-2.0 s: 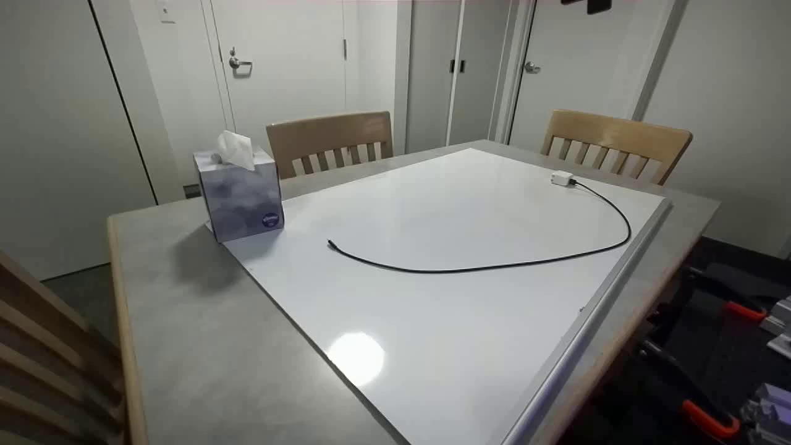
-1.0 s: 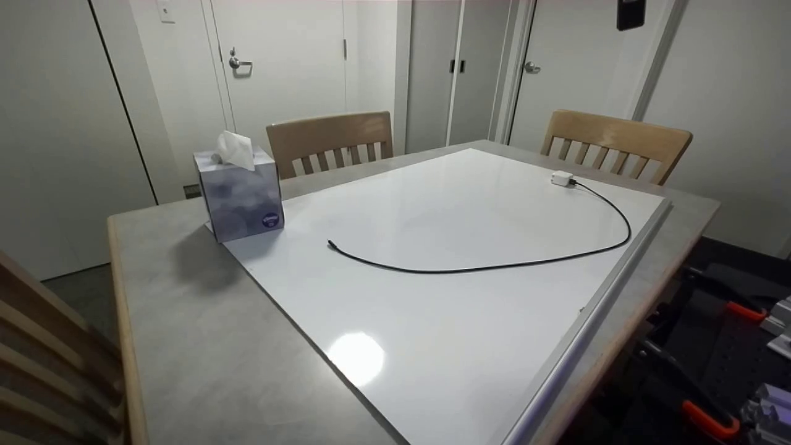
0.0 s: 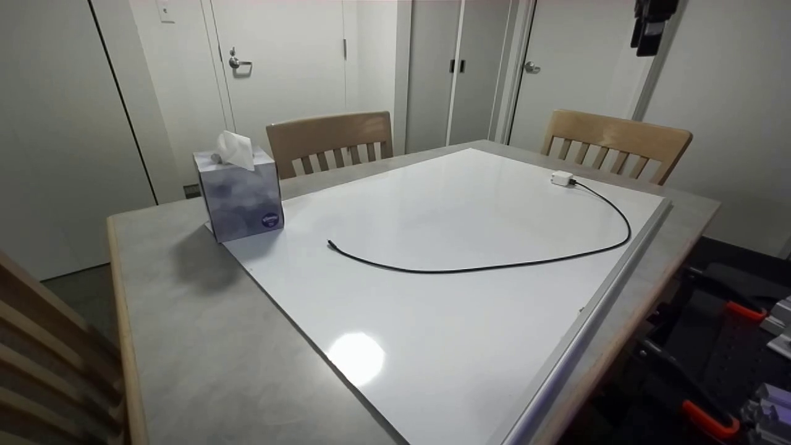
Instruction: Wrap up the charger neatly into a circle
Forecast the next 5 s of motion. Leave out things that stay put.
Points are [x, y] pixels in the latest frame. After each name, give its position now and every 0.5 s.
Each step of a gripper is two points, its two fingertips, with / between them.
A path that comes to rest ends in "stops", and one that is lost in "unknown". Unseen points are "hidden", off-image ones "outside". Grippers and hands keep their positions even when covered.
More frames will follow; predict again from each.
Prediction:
gripper: [636, 44]/[645, 53] [636, 67]/[639, 76] [628, 74]/[630, 84] [626, 74]/[627, 85] [606, 102]/[610, 116] [597, 109]/[603, 123] [603, 111]/[606, 123] [593, 130]/[601, 137] [590, 152]/[596, 160] [580, 152]/[580, 161] [583, 162]/[582, 172]

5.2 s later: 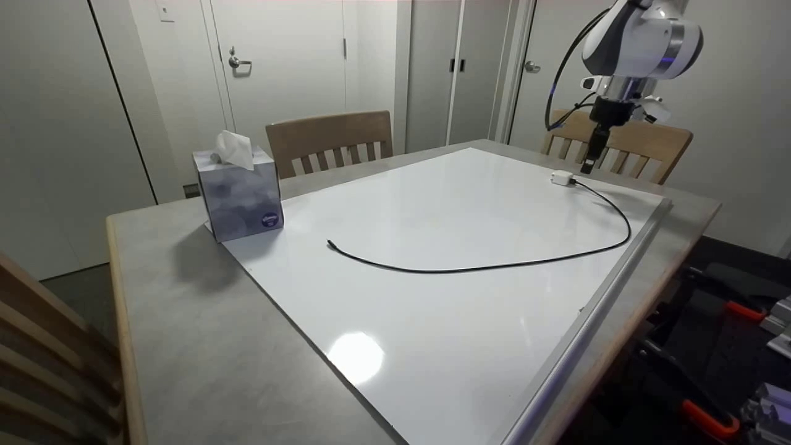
white charger with black cable: [513, 235] [513, 235] [513, 235] [513, 235] [513, 235] [513, 235] [513, 235] [513, 235] [506, 233] [497, 232] [491, 231]
gripper: [588, 162]/[587, 173] [589, 157]/[585, 169] [592, 158]/[583, 169] [581, 164]/[570, 175] [573, 168]/[563, 176] [575, 173]/[565, 180] [572, 173]/[561, 180] [569, 181]/[561, 187] [563, 177]/[557, 182] [528, 165]/[529, 171] [525, 164]/[525, 170]

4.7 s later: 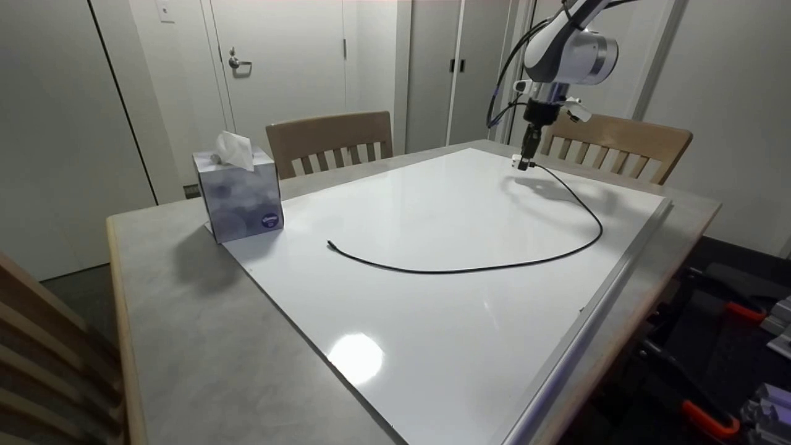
white charger with black cable: [492, 231] [491, 231] [481, 230] [476, 230] [465, 229] [462, 229] [455, 229] [450, 229] [446, 230] [444, 230] [438, 230]
gripper: [522, 164]/[523, 170] [521, 164]/[522, 170] [481, 162]/[487, 169] [482, 163]/[488, 170] [446, 164]/[456, 171] [440, 167]/[452, 174] [422, 173]/[439, 179] [417, 178]/[434, 183] [410, 186]/[430, 189] [410, 188]/[430, 190] [404, 194]/[423, 192]

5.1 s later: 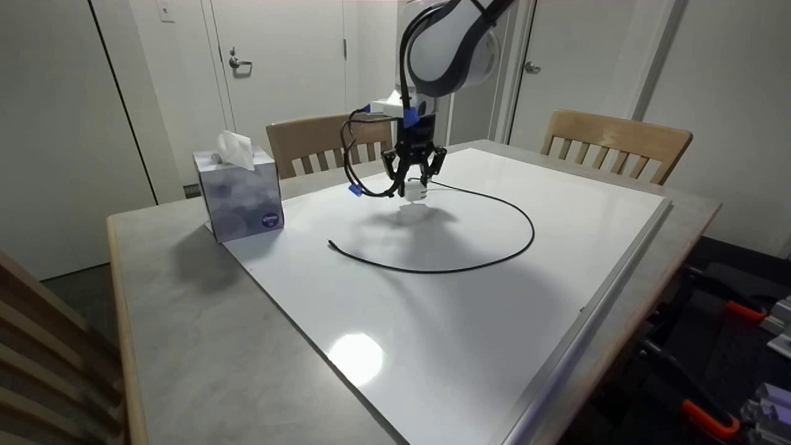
gripper: [402, 196]/[421, 193] [392, 199]/[407, 190] [382, 190]/[408, 179] [388, 176]/[424, 175] [393, 167]/[430, 167] [370, 166]/[410, 165] [349, 167]/[391, 164] [337, 175]/[379, 170] [313, 194]/[359, 186] [309, 208]/[354, 195] [309, 216]/[355, 203]

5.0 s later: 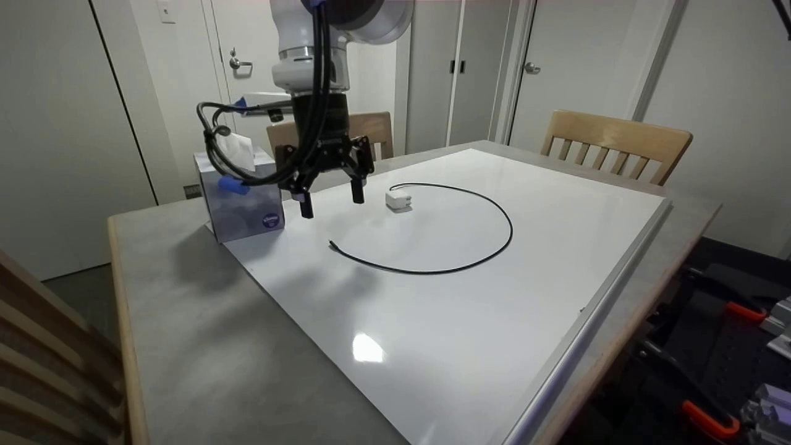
gripper: [309, 216]/[355, 203] [303, 239]/[352, 222] [310, 255]/[356, 233] [309, 258]/[354, 236] [313, 260]/[359, 239] [316, 262]/[363, 243] [319, 263]/[359, 246] [329, 258]/[345, 251] [342, 253]/[343, 252] [352, 246]/[353, 246] [358, 238]/[359, 237]

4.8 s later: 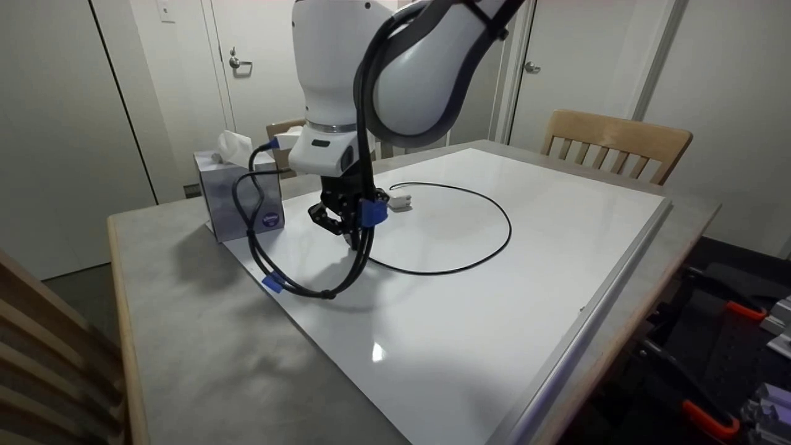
gripper: [352, 246]/[353, 246] [365, 219]/[366, 219] [335, 213]/[350, 211] [316, 230]/[359, 230] [329, 234]/[377, 233] [328, 238]/[374, 234] [328, 243]/[373, 236] [331, 243]/[372, 235] [340, 237]/[363, 233] [351, 234]/[354, 233] [351, 233]/[355, 233]

